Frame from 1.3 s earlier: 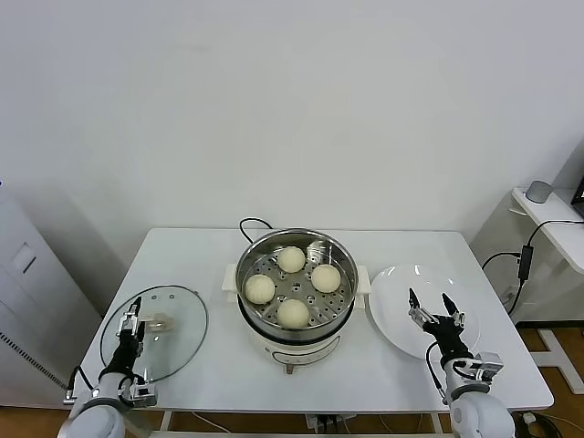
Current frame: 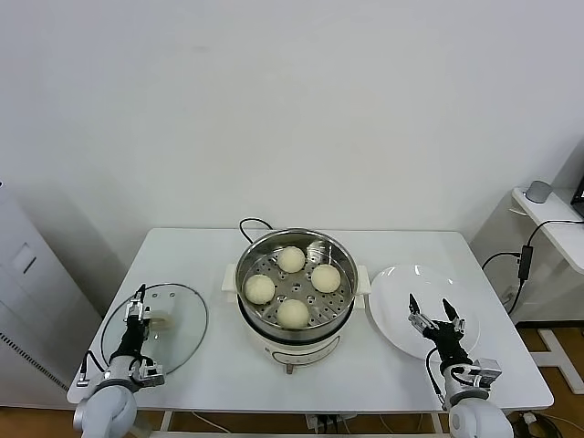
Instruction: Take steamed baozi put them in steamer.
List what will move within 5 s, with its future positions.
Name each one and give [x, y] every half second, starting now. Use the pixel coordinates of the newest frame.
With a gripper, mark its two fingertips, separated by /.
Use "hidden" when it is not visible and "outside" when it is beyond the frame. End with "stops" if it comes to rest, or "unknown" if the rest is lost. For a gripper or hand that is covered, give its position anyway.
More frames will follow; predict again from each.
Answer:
glass lid with cream handle: [154, 331] [155, 328] [151, 331] [136, 325] [145, 297] [190, 270] [253, 267] [303, 266] [300, 271] [298, 276] [296, 278]
robot's left gripper: [143, 288]/[148, 310] [146, 296]/[148, 307] [146, 302]/[146, 304] [126, 294]/[127, 296] [127, 269]/[128, 271] [167, 240]/[168, 243] [250, 220]/[251, 222] [289, 230]/[290, 232] [288, 237]/[288, 239] [286, 240]/[286, 242] [287, 242]/[287, 245]
robot's right gripper: [447, 302]/[416, 295] [446, 301]/[415, 295] [446, 300]/[415, 294] [447, 298]/[416, 291] [447, 298]/[417, 291] [454, 302]/[423, 295] [462, 311]/[431, 303] [464, 315]/[432, 306] stops

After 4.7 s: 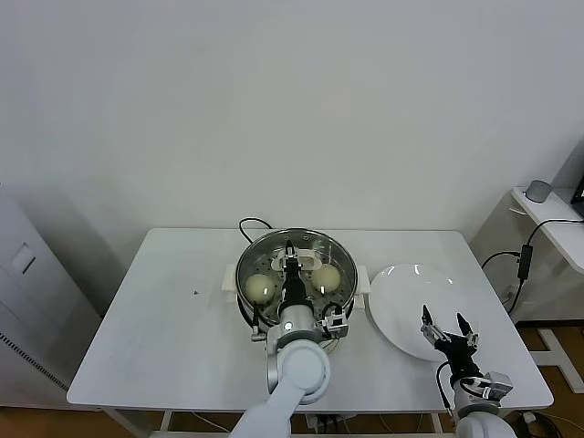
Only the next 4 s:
robot's left gripper: [287, 242]/[287, 244] [287, 243]/[287, 245] [286, 244]/[286, 246] [288, 245]/[289, 257] [280, 240]/[287, 267] [230, 240]/[252, 266] [174, 288]/[211, 303] [173, 315]/[215, 322] [173, 342]/[215, 346]
robot's right gripper: [461, 316]/[429, 307] [460, 315]/[429, 307] [456, 313]/[424, 305] [454, 313]/[423, 305] [452, 312]/[420, 304] [442, 312]/[411, 307] [435, 312]/[402, 312] [435, 327]/[401, 327] [431, 332]/[397, 332]

